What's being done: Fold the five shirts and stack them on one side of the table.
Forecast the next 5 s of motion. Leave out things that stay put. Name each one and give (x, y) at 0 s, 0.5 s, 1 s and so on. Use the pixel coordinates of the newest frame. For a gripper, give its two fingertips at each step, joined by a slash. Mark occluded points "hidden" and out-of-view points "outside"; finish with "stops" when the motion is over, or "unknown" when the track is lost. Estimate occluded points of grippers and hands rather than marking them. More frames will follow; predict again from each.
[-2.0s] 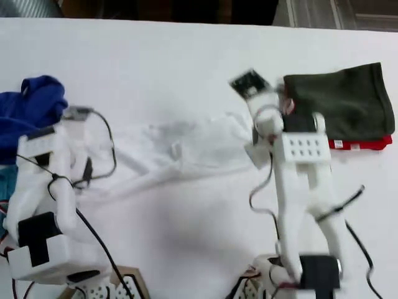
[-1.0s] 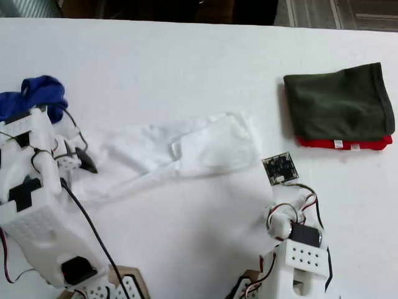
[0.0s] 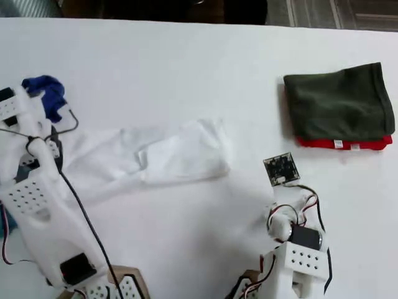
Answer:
white shirt: (137, 157) (159, 154) (175, 151) (178, 152) (179, 153) (179, 154) (179, 154) (179, 154) (180, 154) (182, 154) (185, 155)
left gripper: (60, 173)/(56, 174) (118, 145)/(111, 144) (178, 141)/(173, 138) (200, 145)/(195, 142) (210, 141)/(198, 136) (139, 141)/(126, 137) (43, 154)/(35, 155) (47, 203)/(40, 207) (49, 212)/(42, 216) stops
right gripper: (267, 221)/(274, 218) (267, 221)/(274, 218) (267, 221)/(274, 218) (267, 221)/(274, 218) (267, 221)/(274, 218) (269, 212)/(276, 209) (256, 194)/(263, 192) (179, 164)/(186, 160) (163, 156)/(170, 151) stops

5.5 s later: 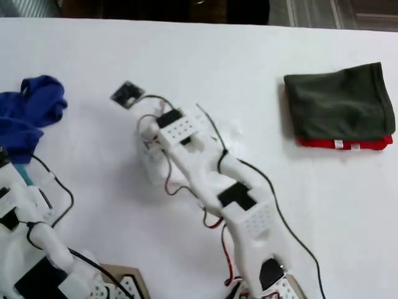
right gripper: (159, 156)/(165, 151) (155, 163)/(161, 158) (152, 170)/(158, 165) (154, 172)/(159, 167) (189, 156)/(196, 152) (211, 162)/(218, 158) (187, 154)/(194, 150) (214, 172)/(221, 168) (225, 156)/(233, 152) (225, 133)/(233, 130) (233, 138)/(240, 135)

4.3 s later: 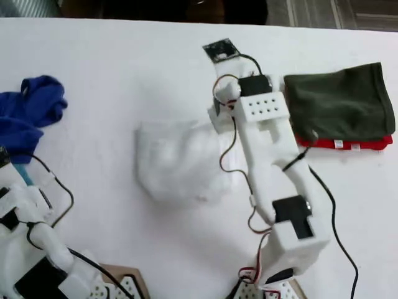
white shirt: (187, 159) (190, 156) (192, 152) stops
left gripper: (50, 212)/(43, 216) (50, 212)/(43, 216) (50, 212)/(43, 216) (50, 212)/(43, 216) (50, 212)/(43, 216) (50, 212)/(43, 216) (69, 179)/(61, 181) (120, 150)/(111, 150) (148, 131)/(139, 131) (134, 128)/(125, 129) (151, 128)/(142, 128)
right gripper: (223, 131)/(230, 128) (230, 136)/(237, 133) (230, 129)/(237, 127) (225, 117)/(235, 115) (220, 116)/(230, 113) (215, 121)/(223, 118) (225, 158)/(233, 155) (232, 172)/(239, 170) (236, 179)/(243, 176) stops

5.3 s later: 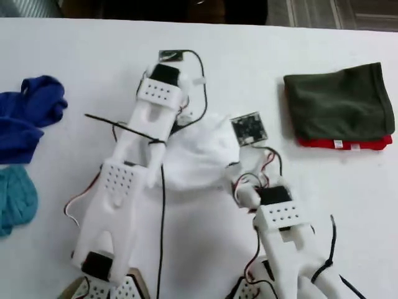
left gripper: (170, 133)/(161, 133) (153, 138)/(147, 136) (163, 108)/(150, 108) (155, 126)/(145, 125) (147, 159)/(139, 157) (143, 175)/(136, 173) (147, 154)/(139, 152) (150, 150)/(142, 149) (147, 156)/(139, 155) (135, 155)/(127, 156) (109, 153)/(101, 155)
right gripper: (228, 182)/(236, 179) (226, 193)/(234, 190) (253, 169)/(265, 167) (239, 136)/(249, 134) (227, 129)/(235, 127) (226, 134)/(233, 132) (233, 136)/(240, 133) (225, 160)/(233, 158) (234, 161)/(241, 159) (228, 151)/(235, 148) (215, 151)/(224, 148)

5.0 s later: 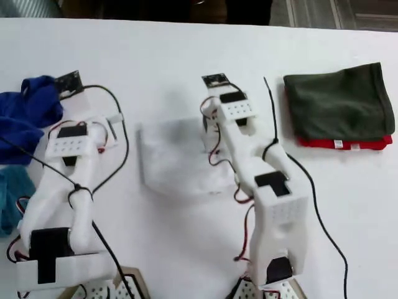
white shirt: (189, 156) (190, 158) (224, 129) (291, 112) (333, 98) (337, 97) (338, 100) (338, 101) stops
left gripper: (109, 153)/(101, 155) (109, 153)/(101, 155) (109, 153)/(101, 155) (109, 153)/(101, 155) (109, 153)/(101, 155) (109, 153)/(101, 155) (109, 156)/(101, 158) (109, 156)/(101, 159) (109, 156)/(101, 159) (109, 156)/(101, 159) (100, 157)/(92, 160)
right gripper: (215, 151)/(224, 148) (216, 154)/(230, 152) (252, 128)/(258, 126) (310, 115)/(316, 113) (352, 106)/(358, 105) (364, 105)/(371, 105) (364, 107)/(376, 107) (355, 109)/(368, 109) (338, 113)/(350, 113) (320, 117)/(329, 117) (322, 128)/(330, 127)

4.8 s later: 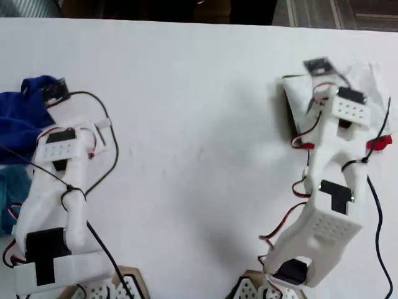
teal shirt: (14, 198) (14, 198) (14, 198) (14, 198) (14, 198) (14, 198) (14, 198) (20, 193) (54, 165) (88, 137) (118, 106)
left gripper: (100, 156)/(92, 159) (99, 158)/(91, 161) (84, 162)/(76, 165) (72, 164)/(65, 168) outside outside outside outside outside outside (137, 22)/(129, 19)
right gripper: (313, 134)/(322, 133) (335, 119)/(343, 119) (343, 112)/(351, 112) (356, 94)/(364, 95) (334, 84)/(342, 84) (294, 97)/(303, 96) (294, 155)/(304, 153) (284, 202)/(294, 200) (279, 202)/(288, 200) (273, 202)/(282, 200) (272, 201)/(280, 199)

